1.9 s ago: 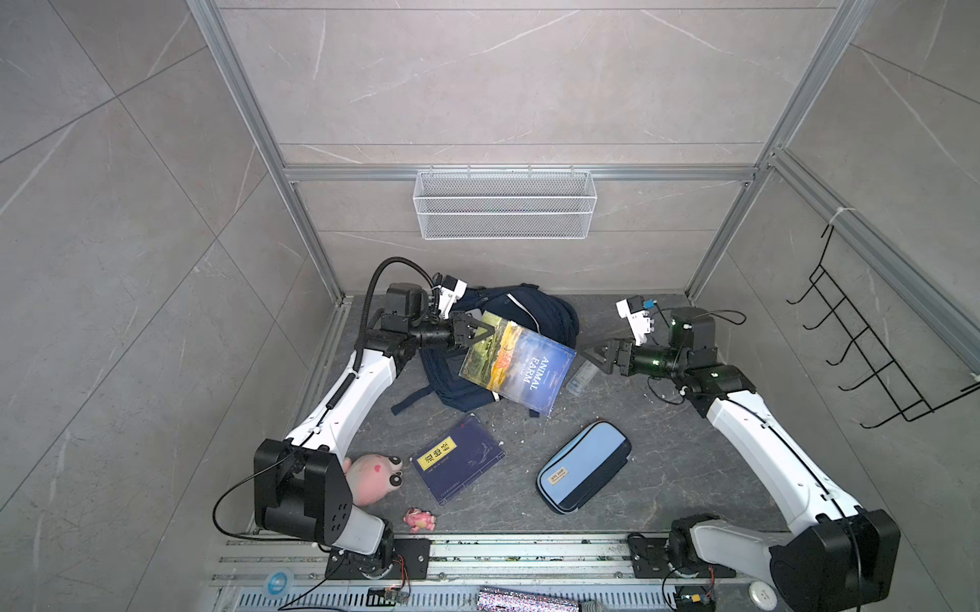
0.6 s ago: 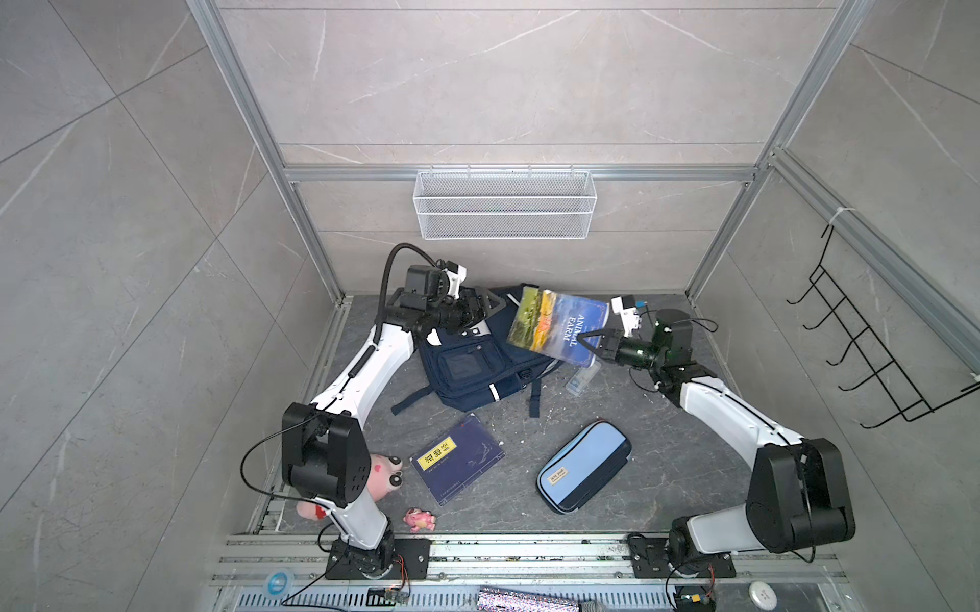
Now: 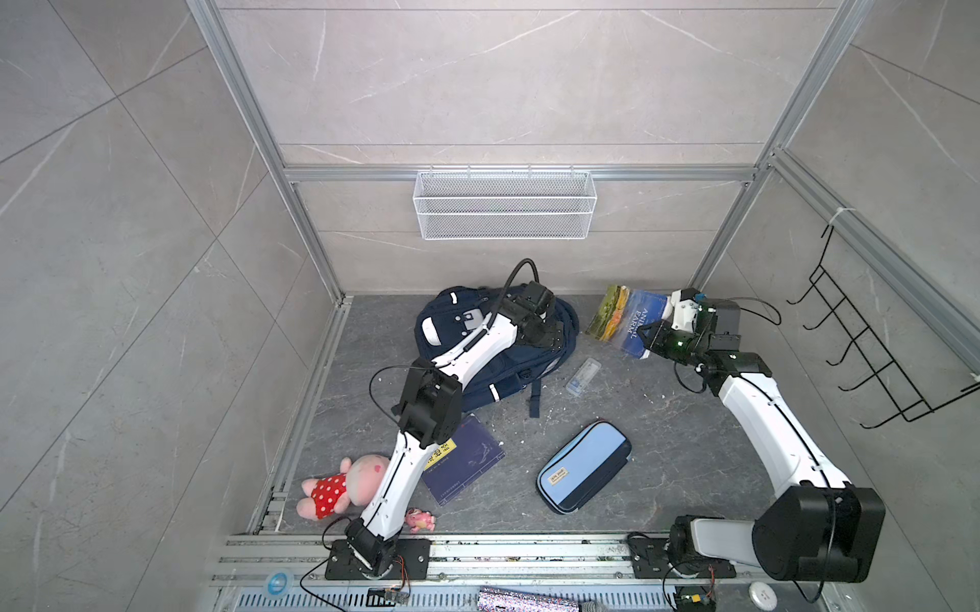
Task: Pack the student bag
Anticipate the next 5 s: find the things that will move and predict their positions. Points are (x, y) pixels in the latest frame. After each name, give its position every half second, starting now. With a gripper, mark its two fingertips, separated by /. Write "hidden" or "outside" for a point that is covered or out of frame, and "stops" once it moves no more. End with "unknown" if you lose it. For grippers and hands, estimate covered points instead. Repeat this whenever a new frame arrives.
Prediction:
Animal Farm book: (631, 320) (637, 337) (636, 338) (631, 330) (615, 326) (571, 328) (544, 327) hidden hidden hidden hidden
navy backpack: (495, 346) (495, 346) (499, 346) (509, 345) (513, 339) (526, 336) (525, 336) (529, 339) (530, 342) (526, 346) (517, 346)
left gripper: (563, 326)/(557, 343) (550, 323)/(545, 338) (545, 325)/(542, 333) (541, 314)/(540, 318) (528, 293)/(527, 297) (528, 283)/(526, 288) (527, 283)/(526, 288) (531, 283)/(529, 288) (528, 290)/(526, 295) (524, 298)/(523, 303) (526, 307)/(524, 313)
right gripper: (637, 330)/(640, 335) (643, 346)/(646, 350) (644, 347)/(647, 351) (642, 338)/(645, 343) (628, 332)/(631, 337) (588, 336)/(591, 340) (564, 336)/(567, 340) (561, 338)/(564, 342) (562, 339)/(566, 350) (585, 336)/(590, 351) (600, 335)/(603, 349)

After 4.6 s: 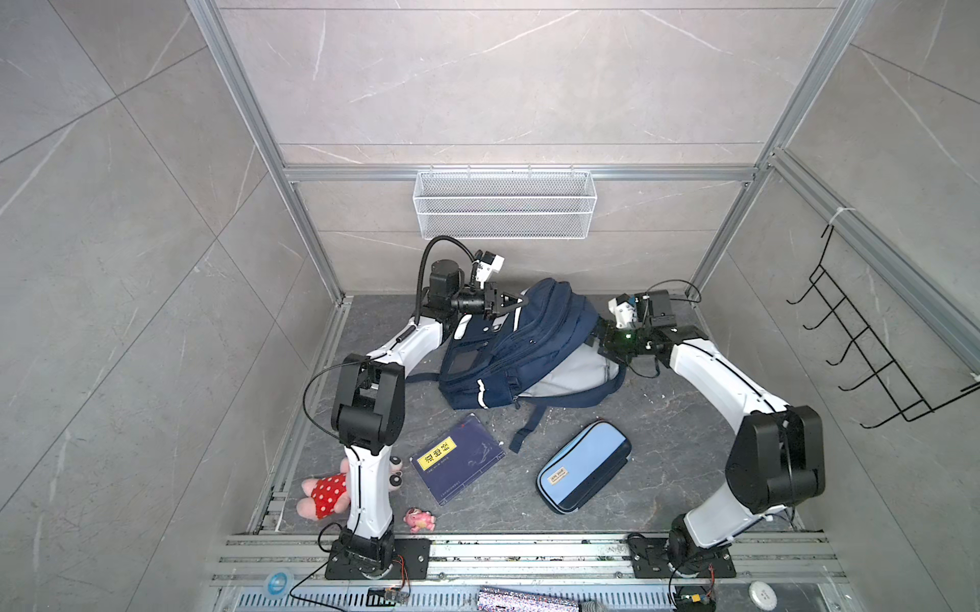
navy backpack: (525, 347) (515, 346) (504, 345) stops
purple book with yellow label: (458, 457) (458, 457) (458, 457) (458, 457) (458, 457) (458, 457) (459, 457) (466, 456) (472, 454) (479, 453) (487, 453)
left gripper: (524, 300)/(522, 304) (526, 309)/(524, 315) (529, 318)/(526, 325) (516, 328)/(511, 341) (480, 387)/(472, 400) (457, 410)/(439, 428) (448, 413)/(429, 434) (454, 420)/(435, 439) (459, 427)/(442, 444) (464, 435)/(448, 450) (466, 444)/(454, 457)
right gripper: (591, 335)/(596, 350) (602, 335)/(605, 348) (613, 335)/(614, 346) (597, 347)/(599, 358) (528, 390)/(527, 403) (488, 444)/(484, 462) (479, 453)/(472, 474) (478, 453)/(479, 473) (477, 454)/(487, 472) (480, 451)/(496, 467) (499, 434)/(513, 448)

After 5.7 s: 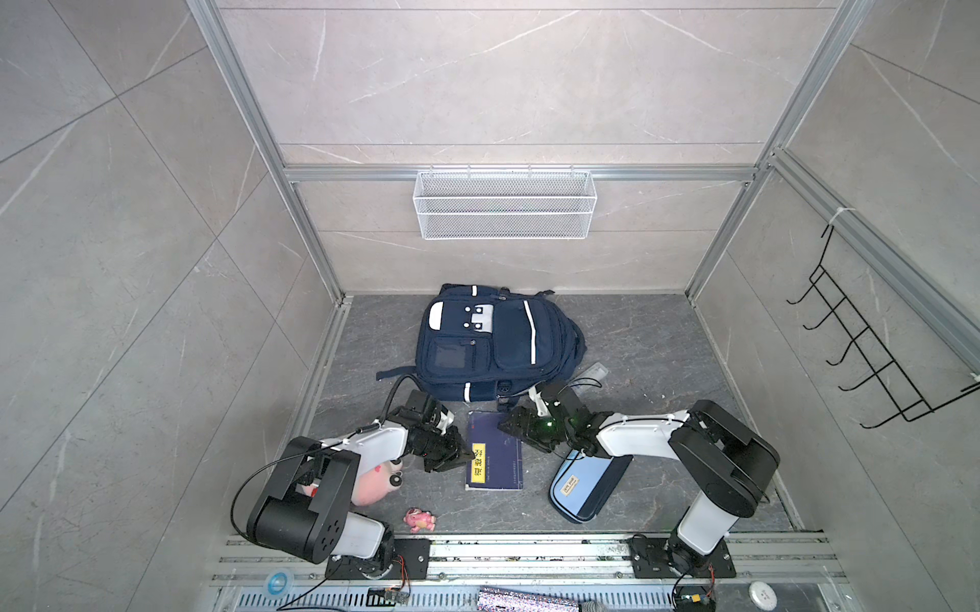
purple book with yellow label: (495, 450) (500, 449) (508, 436) (533, 410) (534, 407) (532, 400) (530, 388) (525, 365) (514, 333) (516, 320) (520, 324)
left gripper: (473, 454)/(462, 464) (479, 453)/(470, 462) (478, 431)/(470, 442) (498, 372)/(490, 384) (515, 359)/(507, 370) (522, 360)/(515, 367) (519, 356)/(516, 360) (506, 336)/(504, 341) (489, 308)/(488, 314) (488, 300)/(486, 305) (494, 305)/(490, 313)
right gripper: (499, 425)/(511, 439) (495, 446)/(501, 451) (508, 436)/(513, 441) (534, 413)/(539, 416) (538, 410)/(542, 413) (535, 402)/(540, 406) (533, 387)/(540, 393) (547, 365)/(555, 375) (565, 340)/(571, 353) (551, 326)/(558, 339) (544, 332)/(550, 340)

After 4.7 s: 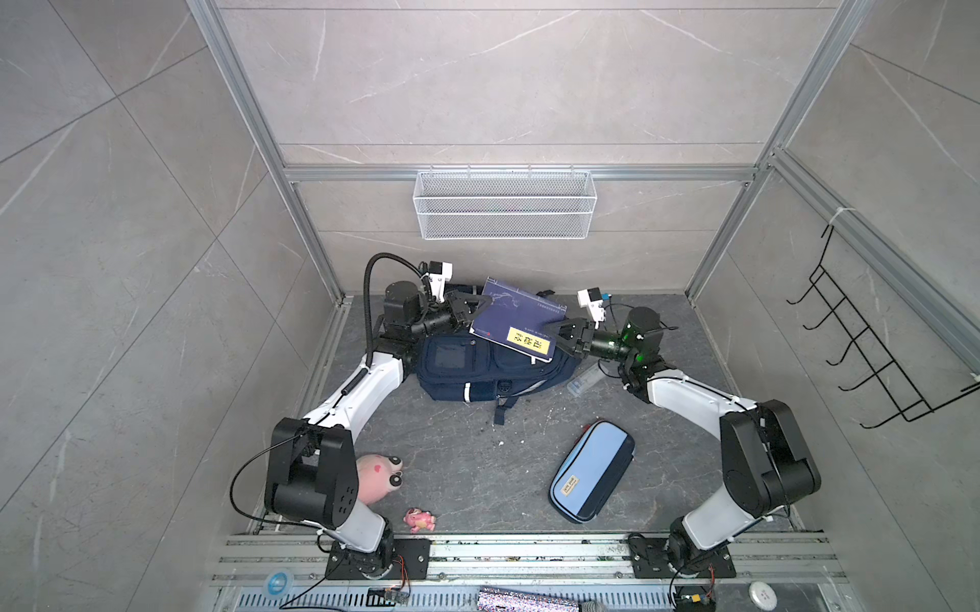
navy backpack: (498, 343) (498, 343) (498, 343) (498, 343) (498, 343) (501, 344) (500, 347) (503, 349) (515, 357) stops
purple book with yellow label: (518, 320) (522, 327) (602, 315) (615, 341) (619, 346) (622, 346) (614, 336) (590, 335) hidden hidden hidden
left gripper: (490, 301)/(488, 306) (496, 308)/(492, 318) (518, 317)/(511, 329) (538, 329)/(531, 342) (539, 334)/(531, 344) (534, 337)/(531, 341) (514, 312)/(513, 316) (508, 297)/(507, 302) (513, 300)/(512, 305) stops
right gripper: (545, 326)/(553, 338) (544, 337)/(548, 341) (614, 321)/(617, 326) (623, 346)/(626, 350) (628, 350)/(631, 355) (631, 350)/(634, 355) (625, 339)/(628, 343) (594, 338)/(597, 342) (559, 348)/(562, 352) stops

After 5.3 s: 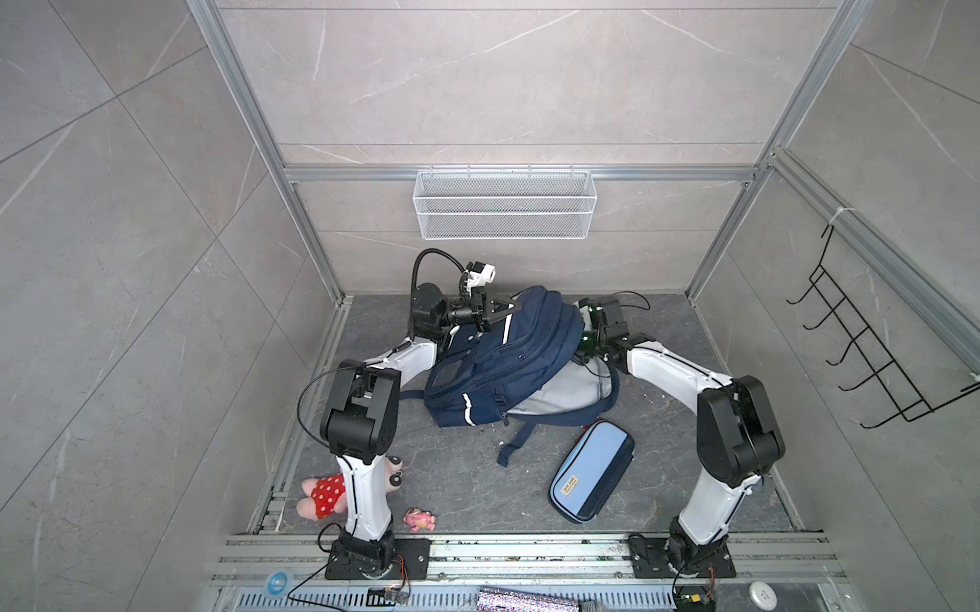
navy backpack: (516, 360) (496, 358) (490, 357) (486, 354) (481, 350) (479, 350) (479, 350) (479, 350) (483, 347) (487, 342) (491, 337)
left gripper: (516, 306)/(514, 311) (505, 312)/(504, 317) (507, 314)/(504, 321) (491, 351)/(484, 363) (475, 392)/(462, 407) (463, 408)/(450, 426) (459, 400)/(449, 417) (454, 398)/(450, 407) (455, 392)/(451, 398) (461, 382)/(458, 388) (469, 374)/(465, 380)
right gripper: (559, 344)/(563, 356) (568, 355)/(571, 369) (585, 364)/(588, 377) (567, 374)/(571, 388) (547, 384)/(551, 399) (527, 383)/(536, 399) (524, 388)/(533, 403) (524, 390)/(533, 405) (502, 413)/(512, 426) (494, 410)/(504, 423) (497, 394)/(506, 407)

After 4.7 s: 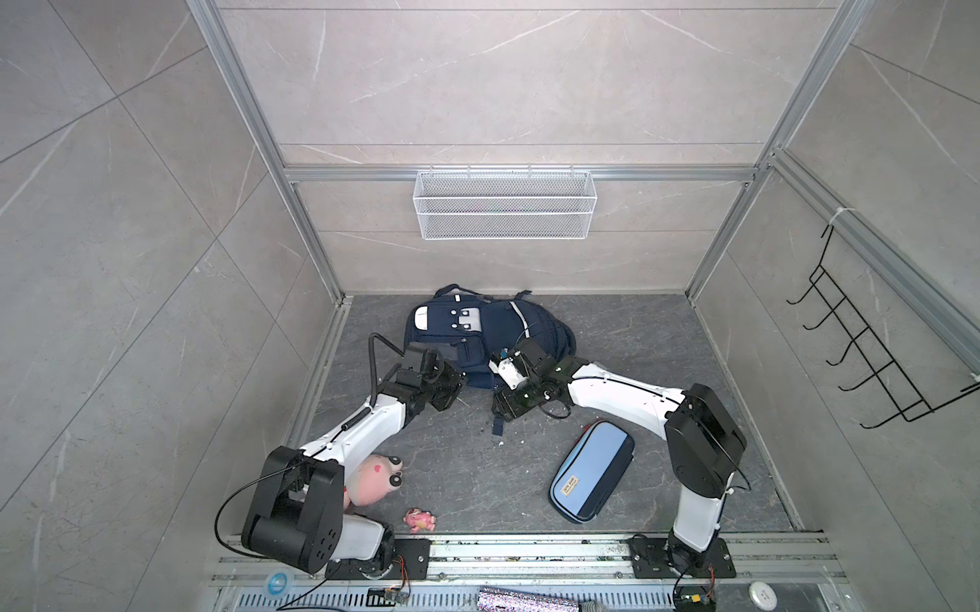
left gripper: (464, 378)/(461, 384) (472, 372)/(469, 378) (478, 367)/(475, 373) (481, 362)/(478, 368) (481, 364)/(478, 370) (467, 361)/(464, 369) (454, 362)/(451, 370) (441, 362)/(437, 371) (431, 364)/(426, 373) stops
right gripper: (493, 405)/(502, 419) (499, 386)/(508, 399) (502, 376)/(510, 389) (512, 375)/(518, 387) (531, 380)/(537, 392) (547, 375)/(552, 388) (541, 374)/(547, 387) (536, 373)/(542, 385) stops

